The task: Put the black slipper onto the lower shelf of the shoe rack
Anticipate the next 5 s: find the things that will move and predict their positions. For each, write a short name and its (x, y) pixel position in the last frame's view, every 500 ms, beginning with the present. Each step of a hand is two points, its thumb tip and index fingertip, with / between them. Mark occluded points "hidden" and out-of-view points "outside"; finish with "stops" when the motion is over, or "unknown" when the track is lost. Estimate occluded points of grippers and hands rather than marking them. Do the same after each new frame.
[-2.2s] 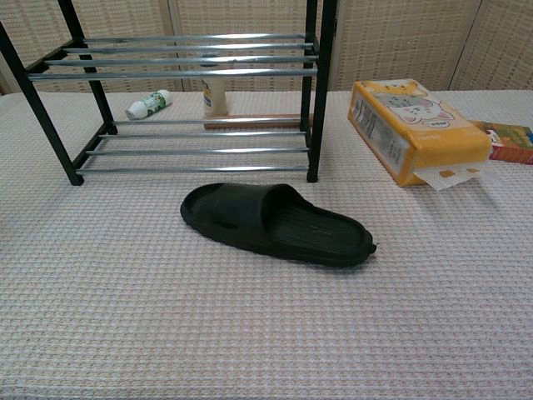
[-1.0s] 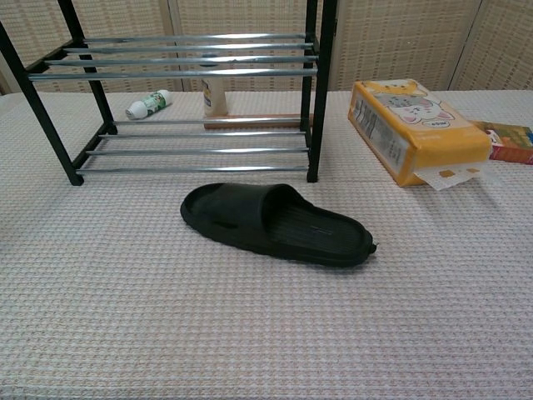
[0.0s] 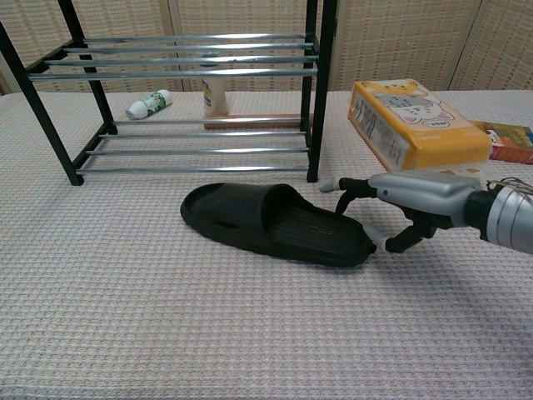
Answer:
black slipper: (274, 225) (226, 244) (201, 252) (201, 252) (201, 252) (201, 252) (201, 252) (201, 252) (201, 252) (204, 253) (205, 257)
left robot hand: outside outside outside (0, 198)/(61, 148) (77, 282)/(156, 239) (107, 286)/(200, 261) (131, 299)/(229, 293) (150, 301)/(250, 303) (166, 293)/(260, 301) (169, 291)/(243, 300) (166, 295)/(242, 302)
right robot hand: (365, 227)/(320, 188) (301, 271)/(247, 227) (293, 236)/(231, 183) (487, 119)/(422, 29) outside outside outside outside outside outside outside

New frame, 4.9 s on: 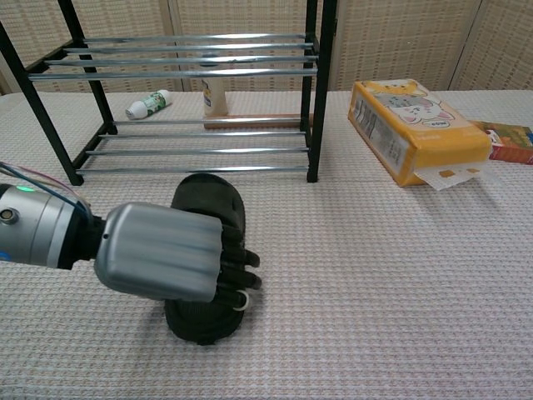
black slipper: (207, 258) (197, 257) (192, 225) (209, 186) (200, 153) (197, 140) (198, 138) (187, 134) (186, 141) (186, 142) (181, 137)
left robot hand: (169, 296)/(244, 305) (156, 291)/(234, 292) (149, 264)/(234, 257) (177, 221)/(257, 208) (174, 182)/(244, 168) (173, 166)/(238, 155) (176, 164)/(237, 154) (166, 158)/(222, 147) (146, 168)/(222, 150) (149, 176)/(224, 158) (137, 177)/(204, 160)

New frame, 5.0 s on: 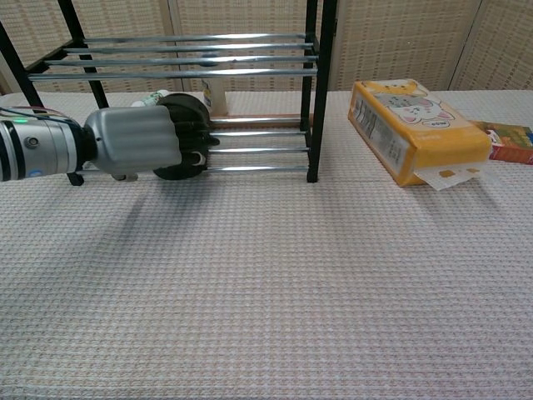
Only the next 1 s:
left robot hand: (137, 177)/(204, 160) (129, 192)/(207, 151) (60, 211)/(131, 137)

